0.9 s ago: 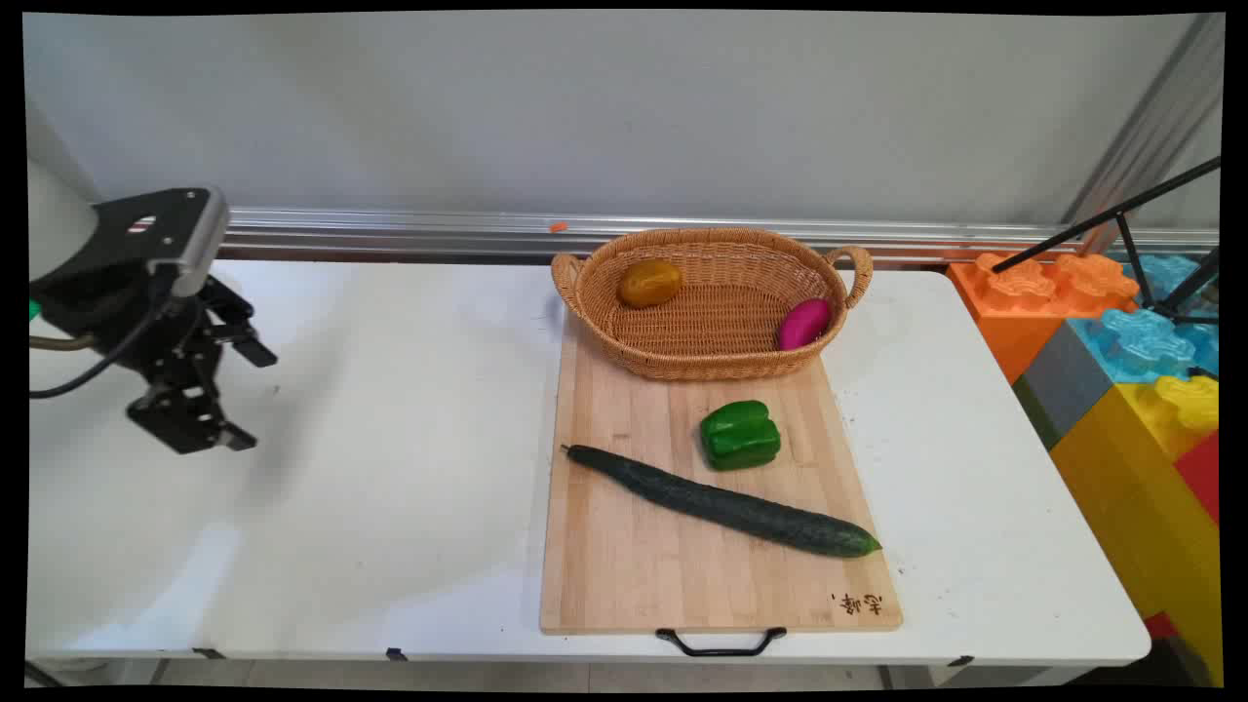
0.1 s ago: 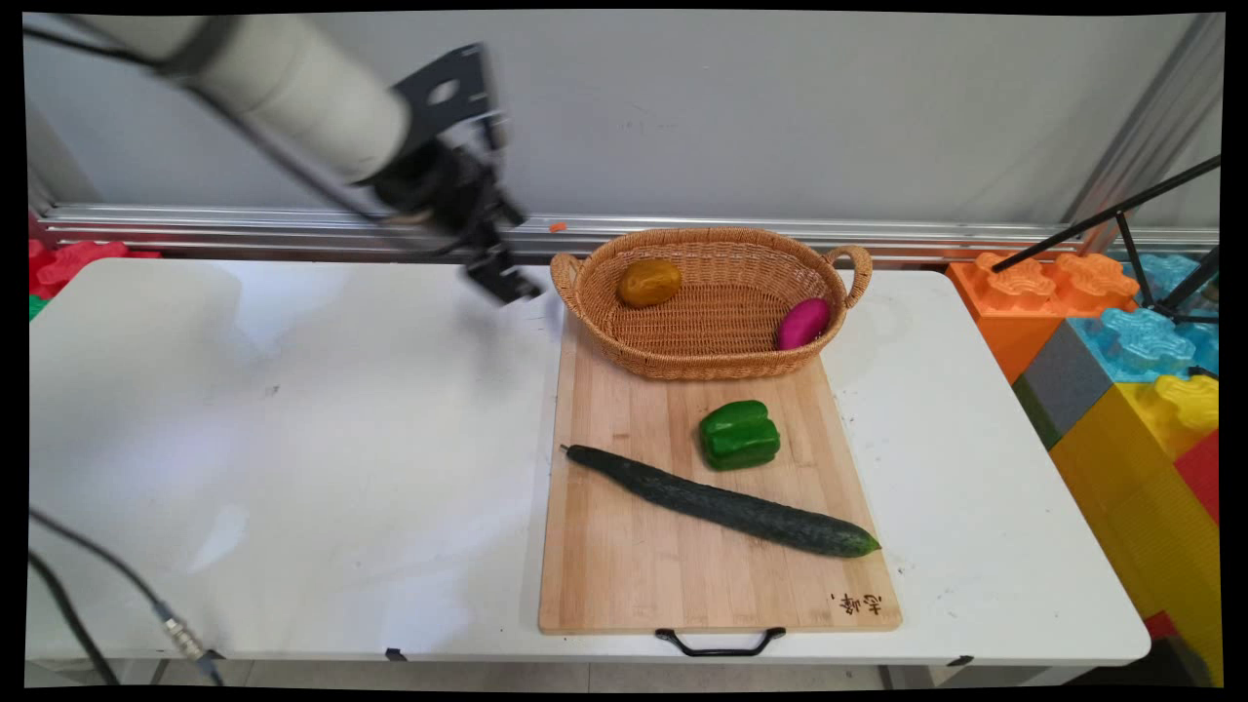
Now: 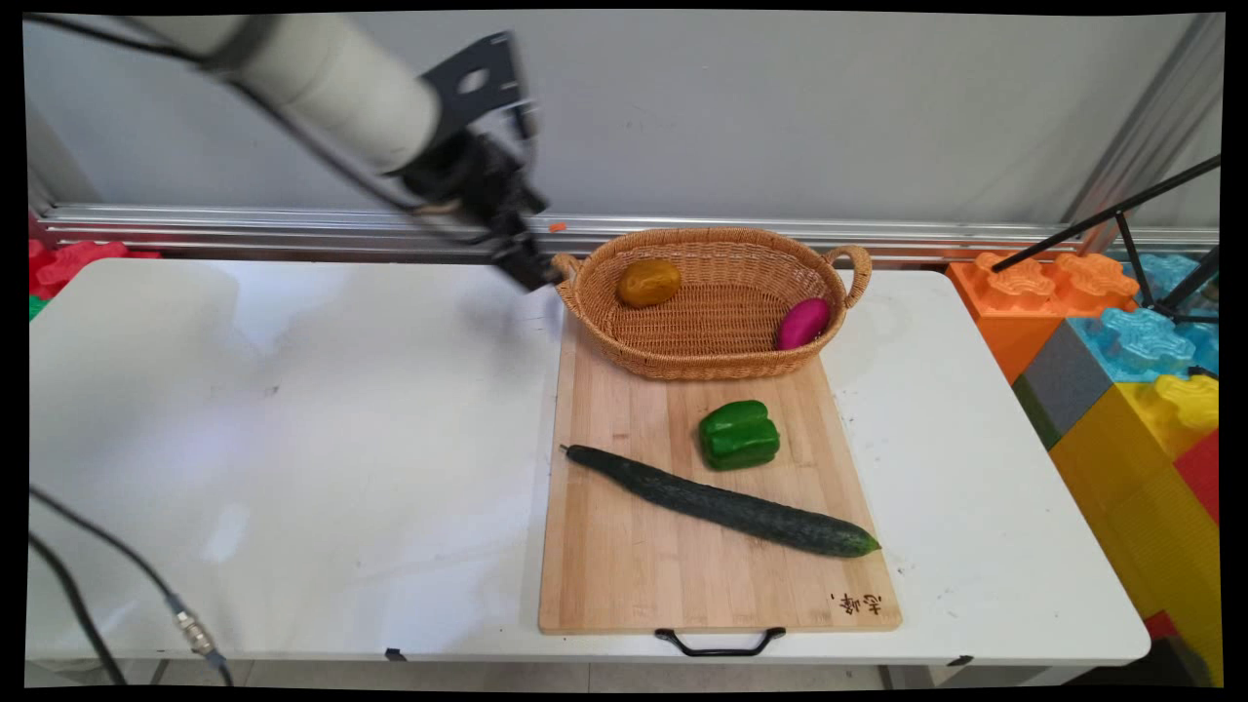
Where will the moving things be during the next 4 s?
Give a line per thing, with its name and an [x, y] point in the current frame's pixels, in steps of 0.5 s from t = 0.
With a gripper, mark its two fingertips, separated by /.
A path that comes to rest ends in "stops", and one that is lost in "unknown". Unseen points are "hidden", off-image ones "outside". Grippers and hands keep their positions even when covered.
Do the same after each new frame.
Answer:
yellow-brown potato: [649, 283] [649, 283] [649, 283] [649, 283] [653, 283] [660, 275] [698, 260] [707, 332] [661, 375]
black two-finger gripper: [556, 279]/[542, 205] [636, 254]/[618, 190] [650, 274]/[633, 222] [665, 293]/[646, 247] [667, 292]/[654, 264] [672, 283]/[660, 258] [711, 273]/[698, 243] [716, 348]/[706, 311] [661, 395]/[656, 358]

